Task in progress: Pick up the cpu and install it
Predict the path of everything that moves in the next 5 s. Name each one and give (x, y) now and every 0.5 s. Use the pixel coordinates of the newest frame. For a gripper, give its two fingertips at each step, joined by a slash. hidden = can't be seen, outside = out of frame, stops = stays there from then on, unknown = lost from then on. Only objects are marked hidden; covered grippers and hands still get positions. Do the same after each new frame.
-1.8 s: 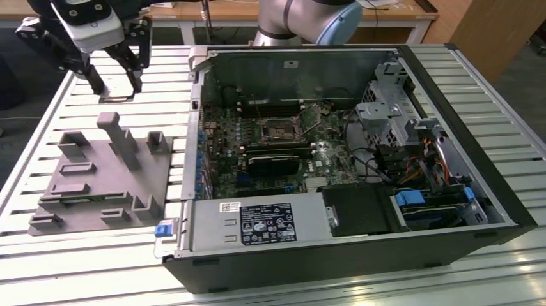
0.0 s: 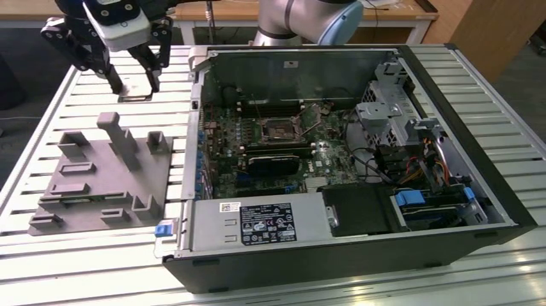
square silver CPU: (136, 88) (140, 88) (145, 88) (150, 88) (154, 88) (158, 88) (162, 88) (166, 88) (171, 88) (176, 88) (180, 88)
gripper: (158, 95)/(127, 97) (162, 95)/(131, 97) (167, 95)/(135, 97) (171, 95)/(140, 96) (175, 95)/(144, 96) (179, 94)/(148, 96) (183, 94)/(152, 96) (187, 94)/(156, 96) (191, 94)/(160, 96) (195, 94)/(165, 95) (200, 94)/(169, 95)

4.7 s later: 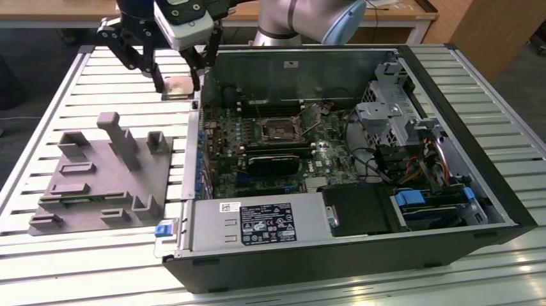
square silver CPU: (177, 88) (182, 88) (187, 87) (191, 87) (195, 87) (200, 87) (204, 87) (208, 86) (213, 85) (217, 84) (222, 83)
gripper: (197, 94)/(166, 95) (201, 94)/(171, 95) (206, 93)/(175, 95) (210, 93)/(180, 95) (214, 93)/(184, 95) (218, 93)/(188, 94) (222, 93)/(193, 94) (226, 92)/(197, 94) (230, 92)/(201, 94) (234, 91)/(205, 93) (239, 90)/(209, 92)

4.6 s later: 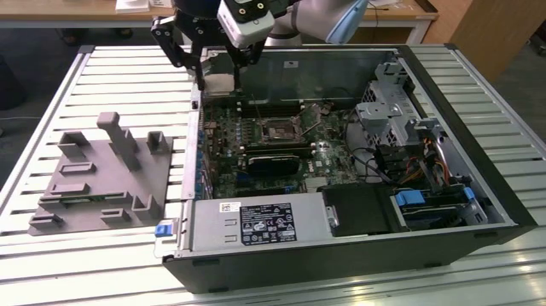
square silver CPU: (218, 84) (223, 82) (228, 81) (234, 79) (241, 78) (247, 76) (253, 75) (260, 73) (266, 72) (271, 71) (277, 70)
gripper: (235, 91)/(206, 93) (239, 90)/(210, 91) (245, 87)/(216, 88) (250, 85)/(221, 86) (256, 83)/(228, 85) (262, 82)/(234, 83) (267, 80)/(240, 82) (273, 79)/(246, 80) (279, 77)/(252, 79) (284, 76)/(257, 77) (289, 75)/(262, 77)

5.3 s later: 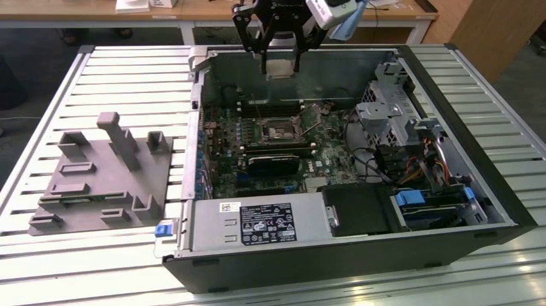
gripper: (292, 75)/(266, 76) (297, 74)/(271, 75) (299, 74)/(273, 75) (299, 74)/(273, 75) (300, 75)/(274, 75) (301, 76)/(274, 74) (302, 77)/(275, 74) (302, 78)/(276, 74) stops

